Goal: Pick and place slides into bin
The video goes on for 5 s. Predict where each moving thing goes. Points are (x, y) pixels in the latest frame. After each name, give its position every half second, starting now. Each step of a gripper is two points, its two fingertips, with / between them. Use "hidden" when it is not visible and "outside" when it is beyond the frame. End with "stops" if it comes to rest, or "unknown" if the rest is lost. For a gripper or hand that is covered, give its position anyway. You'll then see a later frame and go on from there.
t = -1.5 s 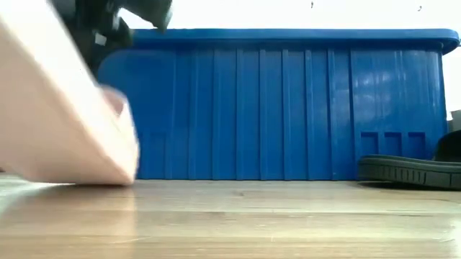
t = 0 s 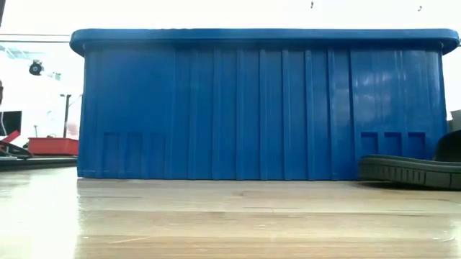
left gripper: outside outside (258, 45)/(251, 45) (267, 67)/(260, 67) (276, 89)/(268, 89) (285, 112)/(277, 112) (270, 122)/(263, 122) (256, 133)/(249, 133) (256, 123)/(247, 123) (255, 105)/(244, 105) (253, 57)/(242, 56)

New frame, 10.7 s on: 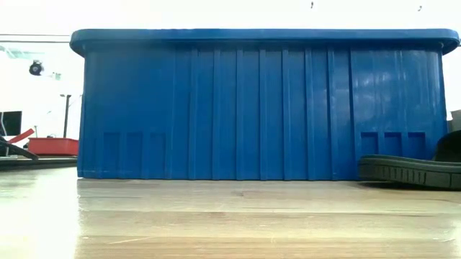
left gripper: outside outside outside outside outside outside (263, 82)/(256, 82) (263, 95)/(256, 95) (263, 109)/(256, 109) (261, 118)/(254, 118) (259, 126)/(252, 126)

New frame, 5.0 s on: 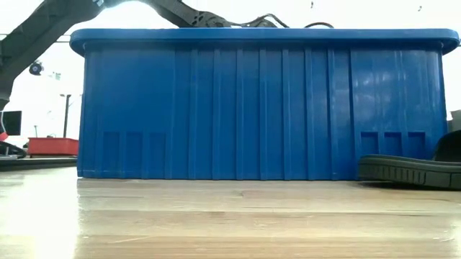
left gripper: (259, 126)/(252, 126) (260, 127)/(250, 127) (260, 121)/(249, 121) (261, 100)/(249, 100) (266, 64)/(252, 62) outside outside outside (143, 1)/(126, 1) (130, 1)/(115, 1) outside

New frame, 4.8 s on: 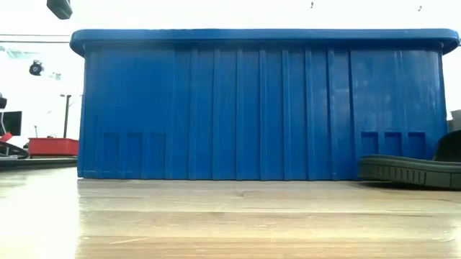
black slide sandal: (424, 165) (424, 165) (424, 165) (424, 165) (424, 165) (424, 165) (424, 165) (424, 165) (427, 164) (431, 163) (436, 161)
right gripper: outside outside outside outside outside outside outside (460, 112)/(460, 90) (460, 122)/(460, 103) (459, 135)/(460, 119) (458, 148)/(460, 135)

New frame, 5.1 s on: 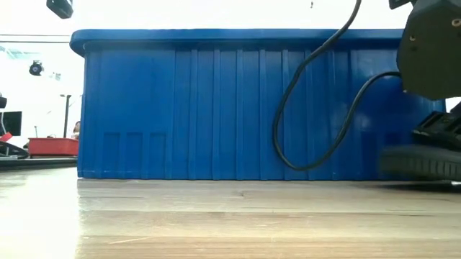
black slide sandal: (437, 161) (418, 117) (399, 74) (311, 29) hidden hidden hidden hidden hidden (205, 1) (286, 10)

